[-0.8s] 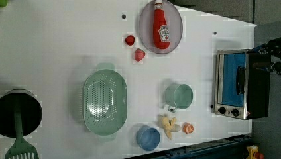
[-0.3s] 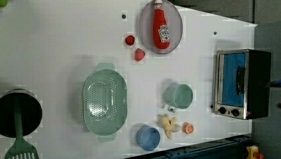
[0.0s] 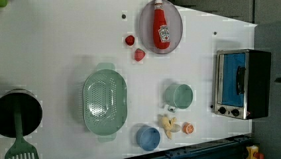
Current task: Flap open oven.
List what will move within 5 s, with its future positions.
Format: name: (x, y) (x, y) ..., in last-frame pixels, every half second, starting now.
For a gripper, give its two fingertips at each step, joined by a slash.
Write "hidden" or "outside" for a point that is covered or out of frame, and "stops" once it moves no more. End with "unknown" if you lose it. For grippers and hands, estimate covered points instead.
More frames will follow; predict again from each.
blue oven door: (233, 80) (233, 80) (233, 80) (233, 80) (233, 80) (233, 80) (233, 80) (233, 80) (230, 80) (225, 79) (216, 79)
robot gripper: (275, 79)/(275, 81) (267, 89)/(268, 93) (259, 90)/(260, 94) (252, 87)/(253, 89) (254, 83)/(254, 87) (248, 87)/(248, 90) (244, 85)/(244, 87) (239, 82)/(239, 85) (232, 80)/(232, 83) (220, 78)/(220, 80) (204, 78)/(204, 81)

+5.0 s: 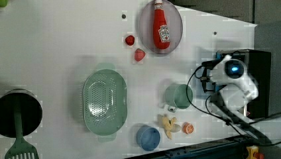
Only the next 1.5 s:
blue oven door: (216, 79) (211, 79) (206, 79) (206, 79)
robot gripper: (204, 78)/(204, 81) (198, 78)/(198, 81) (191, 77)/(192, 80) (187, 69)/(187, 72)

